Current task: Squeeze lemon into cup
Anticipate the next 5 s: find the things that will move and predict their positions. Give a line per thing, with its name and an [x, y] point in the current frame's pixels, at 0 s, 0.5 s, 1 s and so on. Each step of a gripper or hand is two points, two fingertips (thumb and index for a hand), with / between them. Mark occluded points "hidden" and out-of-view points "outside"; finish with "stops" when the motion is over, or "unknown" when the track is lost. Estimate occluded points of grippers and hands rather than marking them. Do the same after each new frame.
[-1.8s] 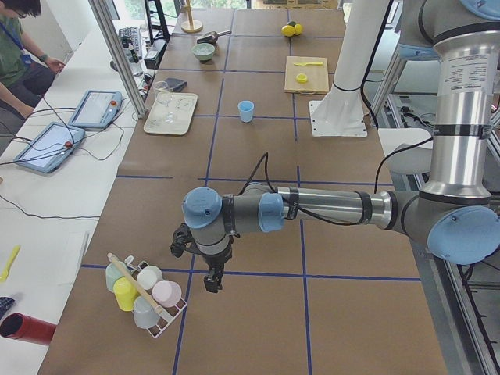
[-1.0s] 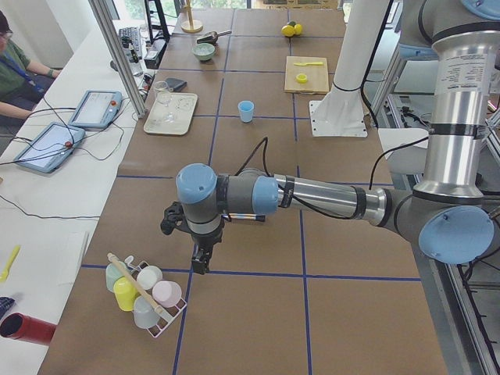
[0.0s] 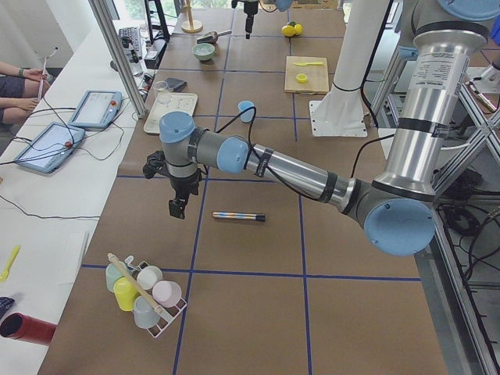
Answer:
human hand on the right: [41, 73]/[47, 77] [36, 73]/[42, 78] [32, 74]/[38, 79] [33, 73]/[39, 78] [36, 72]/[43, 77] [54, 73]/[59, 77] stops
robot's left gripper: [181, 218]/[194, 196] [190, 217]/[200, 196] [193, 215]/[203, 194] stops
robot's right gripper: [246, 40]/[248, 34] [267, 55]/[269, 50] [287, 68]/[288, 60] [296, 76]/[296, 68] [297, 82]/[296, 74] stops

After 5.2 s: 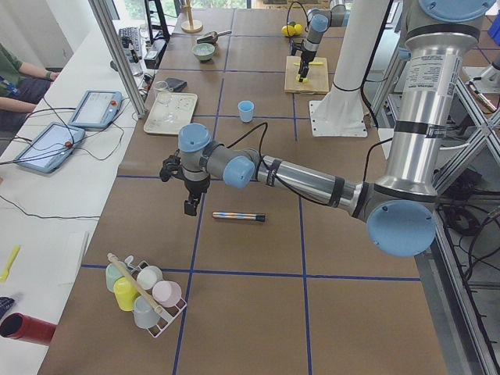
yellow lemon slice: [302, 77] [302, 77] [302, 77] [302, 77] [301, 77] [301, 77] [300, 76] [298, 74] [295, 71] [287, 71] [273, 73]
robot's right gripper: [299, 83]/[298, 76] [301, 83]/[300, 75] [303, 84]/[302, 75] [304, 84]/[303, 75] [304, 84]/[303, 76] [304, 83]/[303, 77] [303, 81]/[303, 76] [302, 76]/[302, 74] [298, 73]/[298, 72] [294, 70]/[294, 69] [290, 71]/[290, 70]

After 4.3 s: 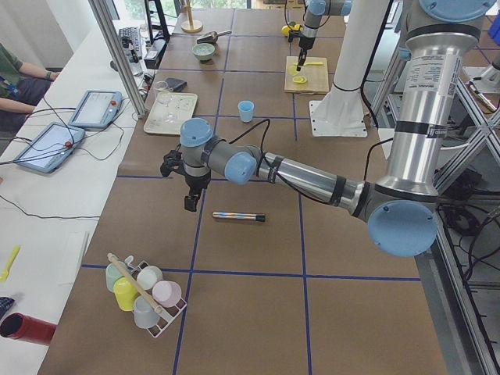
yellow lemon slice: [294, 70] [280, 72] [266, 74] [253, 77] [249, 87] [245, 98] hidden hidden hidden hidden hidden
robot's left gripper: [193, 210]/[204, 190] [193, 210]/[204, 189] [193, 210]/[204, 189] [193, 209]/[203, 189] [192, 208]/[203, 188] [193, 208]/[203, 188] [192, 208]/[203, 188] [192, 208]/[203, 188] [192, 208]/[203, 188] [194, 215]/[204, 194] [209, 225]/[215, 205]
robot's right gripper: [296, 71]/[296, 70] [292, 70]/[293, 69] [283, 71]/[284, 71] [258, 78]/[259, 77] [244, 92]/[245, 91] [246, 102]/[247, 101] [251, 105]/[251, 104] [251, 107]/[254, 103] [249, 105]/[254, 98] [241, 87]/[246, 80] [235, 60]/[236, 51]

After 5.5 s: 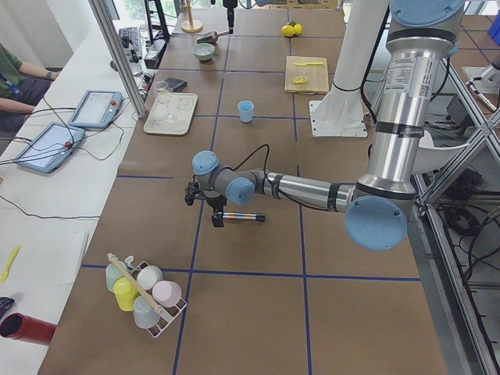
steel muddler with black tip: [239, 216] [239, 216] [239, 216] [239, 216] [238, 216] [230, 184] [220, 147] [211, 111] [211, 85] [214, 60] [224, 66]
robot's left gripper: [221, 226]/[224, 207] [226, 226]/[229, 207] [227, 227]/[229, 209] [227, 228]/[229, 210] [228, 221]/[229, 215] [219, 195]/[221, 190] [200, 150]/[203, 145] [198, 106]/[202, 102] [199, 71]/[203, 67] [204, 54]/[209, 50] [221, 60]/[224, 55]
robot's right gripper: [231, 37]/[230, 29] [231, 29]/[231, 23] [231, 28]/[230, 21] [231, 27]/[230, 21] [230, 26]/[230, 20] [231, 26]/[230, 20] [231, 25]/[231, 19] [231, 25]/[230, 19] [230, 23]/[230, 17] [228, 20]/[228, 14] [230, 17]/[231, 11]

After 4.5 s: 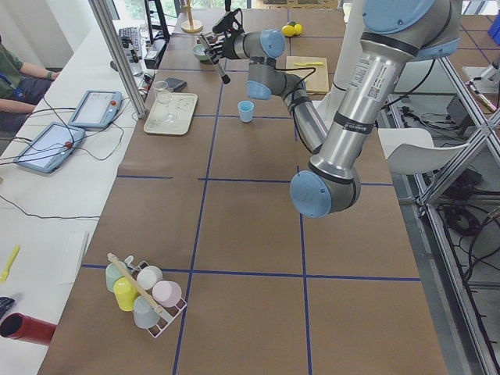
steel muddler with black tip: [214, 59] [224, 67] [234, 75] [244, 83] [244, 86] [243, 89] [242, 91] [242, 93] [242, 94] [234, 77] [230, 79]
robot's left gripper: [205, 53]/[209, 49] [222, 61]/[225, 56] [234, 80]/[237, 76] [238, 79]/[241, 74] [238, 81]/[240, 77] [237, 84]/[240, 81] [237, 89]/[239, 86] [237, 94]/[239, 90] [237, 89]/[239, 85] [230, 65]/[233, 61] [222, 68]/[226, 64]
robot's right gripper: [227, 20]/[228, 14] [230, 17]/[231, 11] [237, 13]/[238, 6] stops

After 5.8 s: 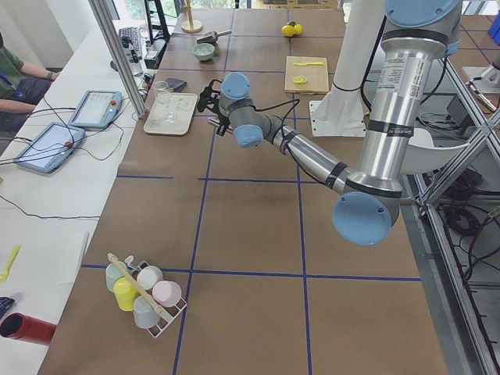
steel muddler with black tip: [233, 129] [231, 152] [229, 175] [232, 187] [239, 188] [241, 190] stops
robot's left gripper: [222, 129]/[225, 124] [223, 158]/[223, 152] [217, 184]/[218, 179] [225, 188]/[225, 183] [232, 191]/[232, 187] [231, 196]/[232, 189] [227, 191]/[229, 176] [205, 179]/[209, 162] [188, 192]/[198, 174] [193, 207]/[204, 188] [194, 212]/[205, 193]

